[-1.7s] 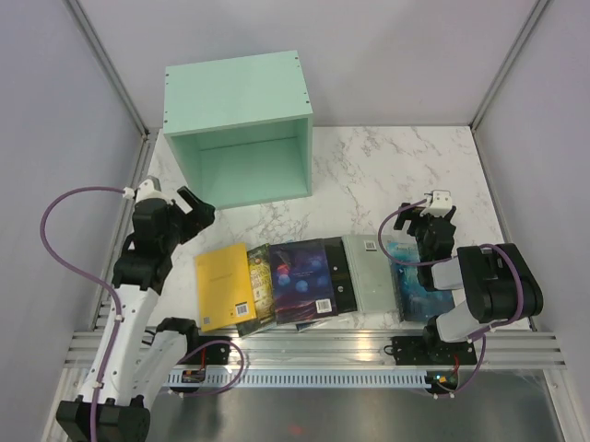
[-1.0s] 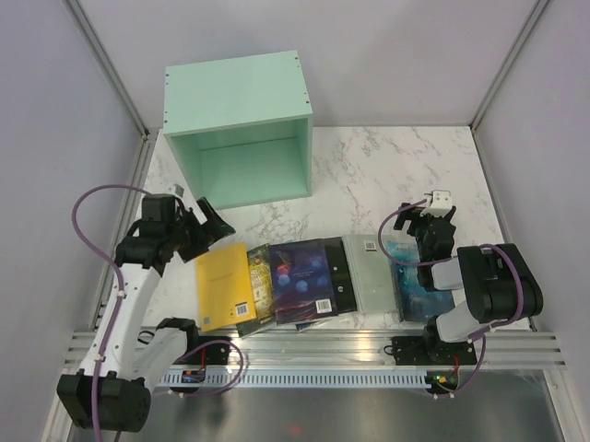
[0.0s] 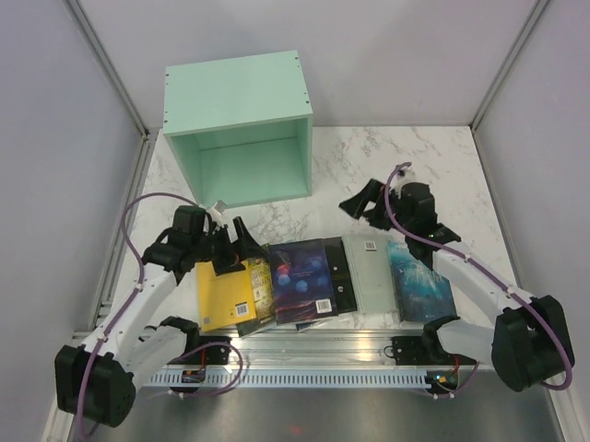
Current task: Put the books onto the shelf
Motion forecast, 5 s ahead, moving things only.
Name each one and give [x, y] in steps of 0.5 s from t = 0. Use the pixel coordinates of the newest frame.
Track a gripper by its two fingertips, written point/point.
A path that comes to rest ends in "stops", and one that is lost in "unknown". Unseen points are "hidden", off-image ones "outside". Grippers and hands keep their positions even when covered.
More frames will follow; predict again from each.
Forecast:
dark purple book: [302, 281] [305, 281] [308, 282] [308, 287] [297, 261] [290, 218] [288, 198] [287, 187] [288, 184] [270, 162] [232, 114]
pale grey book: [370, 274] [366, 274] [363, 274] [358, 274] [354, 274] stops
robot's left gripper: [245, 266]/[266, 254] [262, 283]/[282, 271] [278, 275]/[294, 262] [283, 280]/[296, 266] [267, 248]/[285, 237] [254, 239]/[273, 233] [257, 229]/[275, 222] [263, 207]/[265, 205] [273, 205]/[274, 202] [263, 180]/[264, 177] [216, 132]/[217, 129]
robot's right gripper: [342, 203]/[362, 212] [328, 242]/[345, 252] [318, 250]/[332, 257] [322, 272]/[322, 272] [309, 234]/[311, 234] [315, 194]/[317, 195] [306, 178]/[307, 180] [307, 169]/[307, 171] [306, 163]/[306, 165] [308, 146]/[306, 159] [324, 137]/[323, 156]

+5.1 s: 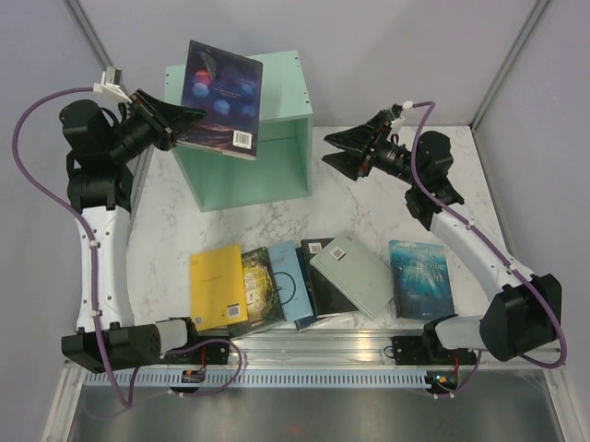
dark purple book: [220, 99] [200, 96] [195, 91] [197, 97] stops
yellow book: [218, 286] [218, 286] [218, 286] [218, 286] [218, 286] [218, 286] [218, 287] [218, 286] [230, 274] [246, 254] [272, 220]
robot's left gripper: [202, 115]/[203, 111] [185, 107]/[186, 102] [179, 104]/[180, 98] [165, 115]/[176, 88] [147, 201]/[164, 170] [193, 281]/[208, 252] [184, 284]/[200, 256] [183, 287]/[199, 260] [197, 272]/[208, 245] [193, 257]/[205, 229] [205, 213]/[224, 191]
robot's right gripper: [326, 138]/[324, 156] [327, 148]/[327, 166] [328, 155]/[329, 173] [328, 160]/[331, 177] [289, 222]/[305, 229] [259, 257]/[277, 262] [238, 271]/[256, 276] [224, 270]/[242, 274] [224, 276]/[231, 278] [252, 251]/[255, 252] [279, 213]/[282, 215]

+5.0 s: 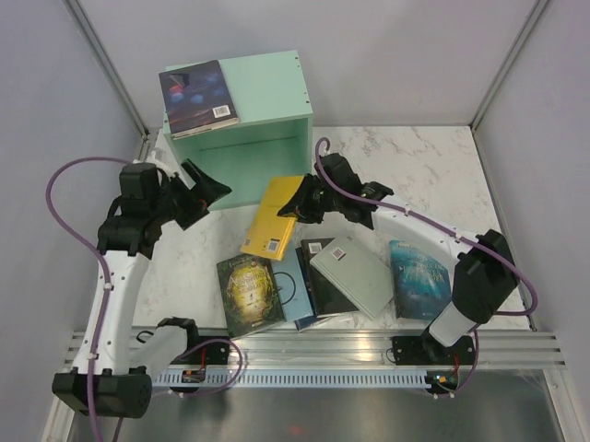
yellow book: [274, 217] [283, 221] [285, 223] [288, 223] [288, 212] [267, 156] [245, 100] [210, 63] [189, 68] [192, 83] [196, 90]
robot's left gripper: [208, 209]/[229, 189] [257, 234]/[289, 239] [261, 248]/[295, 261] [275, 242]/[290, 248] [280, 242]/[283, 244] [273, 250]/[277, 252] [238, 164]/[242, 163] [203, 79]/[204, 75] [195, 93]/[196, 90] [190, 99]/[191, 95] [187, 113]/[189, 87]
robot's right gripper: [280, 214]/[283, 216] [287, 218]/[290, 220] [288, 219]/[291, 221] [288, 220]/[291, 222] [291, 217]/[295, 219] [328, 163]/[348, 187] [367, 170]/[385, 196] [364, 176]/[382, 201] [363, 179]/[381, 205] stops

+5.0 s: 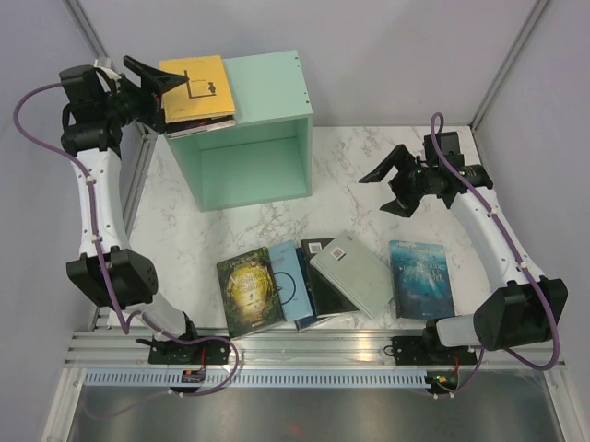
dark green and gold book: [251, 292] [251, 292] [251, 292] [251, 292] [251, 292] [251, 292] [253, 288] [267, 274] [273, 227] [256, 219] [240, 211]
robot's left gripper: [184, 111]/[187, 81] [153, 113]/[158, 80] [162, 149]/[176, 118] [225, 276]/[247, 254] [211, 290]/[232, 266] [216, 291]/[237, 268] [224, 283]/[243, 260] [223, 268]/[243, 246] [229, 252]/[247, 231] [230, 235]/[236, 218] [228, 214]/[228, 211]
robot's right gripper: [362, 181]/[380, 206] [365, 182]/[384, 206] [363, 215]/[384, 236] [303, 238]/[325, 250] [263, 260]/[286, 267] [252, 272]/[275, 274] [248, 280]/[258, 282] [266, 277]/[269, 278] [270, 218]/[271, 220] [258, 203]/[259, 206] [241, 207]/[241, 210]

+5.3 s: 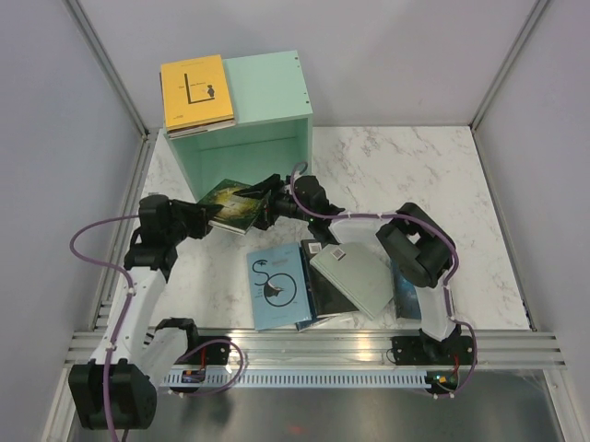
dark green and gold book: [233, 205] [227, 209] [229, 206] [226, 202] [228, 186] [234, 172] [229, 170] [230, 178] stops
robot's left gripper: [220, 210]/[220, 206] [215, 212]/[216, 208] [220, 209]/[220, 205] [211, 211]/[211, 207] [212, 252]/[226, 225] [205, 271]/[223, 244] [203, 282]/[222, 255] [203, 284]/[222, 257] [202, 286]/[222, 260] [216, 297]/[237, 273] [228, 293]/[247, 270]
robot's right gripper: [235, 193]/[238, 214] [241, 203]/[246, 223] [239, 215]/[240, 219] [234, 213]/[234, 214] [244, 188]/[244, 188] [243, 192]/[244, 192] [240, 191]/[247, 194] [250, 208]/[265, 212] [264, 209]/[266, 210] [263, 210]/[276, 215] [294, 259]/[310, 262]

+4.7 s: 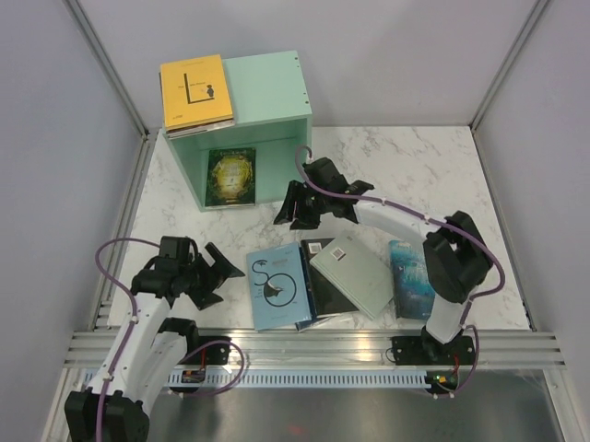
light blue book: [279, 285] [279, 285] [279, 285] [279, 285] [275, 287] [273, 280] [270, 262] [265, 245] [261, 235] [258, 226] [251, 214]
pale grey book: [353, 274] [353, 274] [356, 274] [362, 271] [366, 269] stops
black book: [330, 276] [330, 276] [330, 276] [337, 275] [342, 274] stops
robot's left gripper: [222, 297]/[242, 274] [230, 292]/[249, 270] [232, 295]/[252, 273] [232, 296]/[252, 274] [245, 292]/[261, 271] [245, 277]/[259, 257] [244, 262]/[259, 246] [259, 234]/[260, 231] [253, 223]/[254, 221] [250, 216]/[251, 214] [242, 229]/[252, 210]
robot's right gripper: [276, 222]/[290, 227] [296, 268]/[312, 271] [291, 275]/[308, 277] [295, 279]/[313, 280] [283, 286]/[289, 287] [284, 283]/[287, 284] [292, 254]/[292, 254] [283, 240]/[283, 240] [287, 238]/[290, 251] [284, 249]/[285, 254] [275, 237]/[275, 237]

